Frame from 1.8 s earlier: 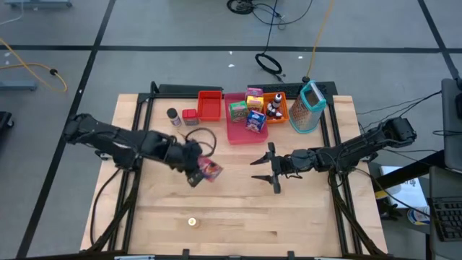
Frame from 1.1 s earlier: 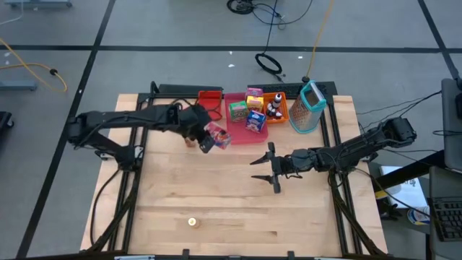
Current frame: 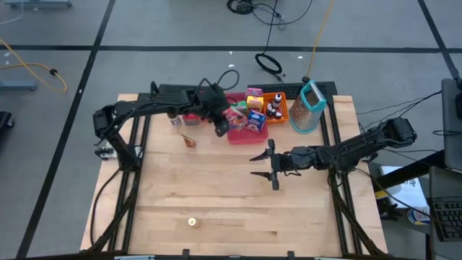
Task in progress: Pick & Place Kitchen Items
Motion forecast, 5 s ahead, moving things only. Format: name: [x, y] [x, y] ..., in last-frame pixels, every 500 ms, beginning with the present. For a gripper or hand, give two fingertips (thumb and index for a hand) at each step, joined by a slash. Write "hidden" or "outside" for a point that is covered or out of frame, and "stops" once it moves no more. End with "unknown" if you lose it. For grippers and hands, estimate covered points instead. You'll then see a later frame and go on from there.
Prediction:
robot's left gripper: [227, 118]/[229, 121] [228, 118]/[229, 122] [226, 112]/[226, 116] [226, 111]/[228, 120] [225, 108]/[227, 118] [207, 120]/[211, 131] [189, 134]/[190, 145] [181, 130]/[181, 141] [186, 131]/[185, 141] [181, 134]/[181, 143] [182, 138]/[182, 139]

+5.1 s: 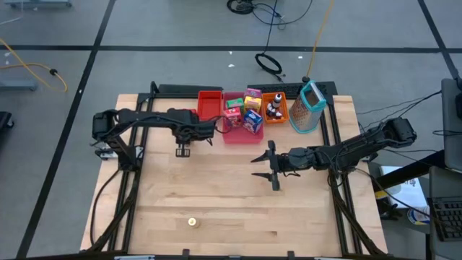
orange sauce bottle: [188, 140] [188, 140] [202, 121] [207, 106] [209, 94] [213, 92] [214, 92] [213, 95] [212, 99] stops
human hand: outside outside outside outside [179, 253]/[172, 246] [185, 245]/[178, 238] [188, 242]/[181, 234] [187, 242]/[178, 233] outside outside outside
robot's left gripper: [181, 138]/[181, 139] [180, 138]/[180, 138] [196, 117]/[196, 117] [201, 94]/[201, 94] [202, 90]/[202, 90] [205, 92]/[205, 92] [208, 89]/[208, 89] [208, 86]/[210, 90] [200, 87]/[202, 92] [181, 102]/[183, 107] [180, 109]/[182, 114]

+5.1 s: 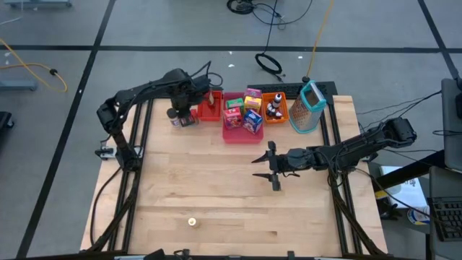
spice jar with black cap: [174, 117] [174, 117] [174, 117] [174, 117] [174, 117] [174, 117] [174, 117] [173, 116] hidden hidden [209, 100]
robot's left gripper: [178, 112]/[180, 116] [172, 110]/[174, 115] [171, 109]/[175, 116] [168, 107]/[176, 117] [164, 113]/[171, 122] [168, 114]/[176, 122] [167, 116]/[172, 122] [167, 113]/[172, 119] [179, 98]/[185, 105] [191, 95]/[197, 102] [198, 97]/[203, 104]

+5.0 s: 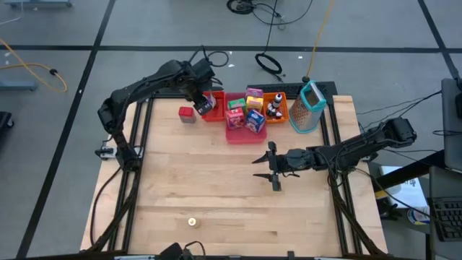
spice jar with black cap: [209, 100] [209, 104] [209, 108] [214, 107] [217, 107] [215, 109] stops
robot's left gripper: [198, 97]/[203, 104] [199, 101]/[204, 108] [199, 105]/[205, 112] [201, 106]/[207, 112] [207, 104]/[213, 111] [209, 108]/[214, 114] [213, 103]/[221, 115] [210, 101]/[217, 114] [190, 98]/[196, 112] [184, 100]/[188, 115] [185, 106]/[187, 120]

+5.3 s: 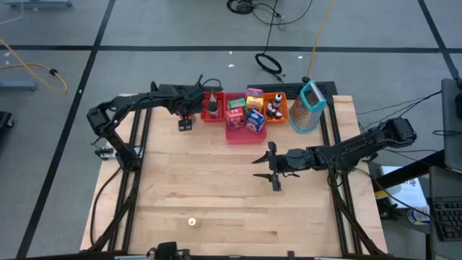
spice tin with red lid: [187, 115] [187, 115] [187, 115] hidden hidden [202, 98] [206, 99] [208, 101] [208, 106] stops
human hand: outside outside outside outside outside [170, 259]/[162, 253] [175, 258]/[168, 249] [180, 257]/[173, 247] [184, 254]/[179, 244] [183, 252]/[177, 241] outside
robot's left gripper: [185, 106]/[186, 120] [185, 110]/[188, 122] [186, 113]/[188, 121] [186, 113]/[188, 121] [192, 100]/[194, 108] [196, 93]/[198, 102] [201, 90]/[204, 99] [204, 94]/[206, 102] [208, 95]/[210, 104] [206, 92]/[209, 102] [206, 91]/[210, 103]

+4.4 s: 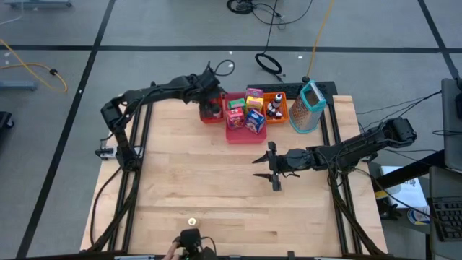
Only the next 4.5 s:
robot's left gripper: [207, 94]/[209, 103] [205, 91]/[209, 103] [202, 89]/[206, 102] [201, 118]/[205, 130] [205, 161]/[205, 177] [199, 190]/[198, 207] [191, 207]/[189, 224] [190, 214]/[187, 231] [195, 218]/[192, 234] [200, 217]/[198, 232]

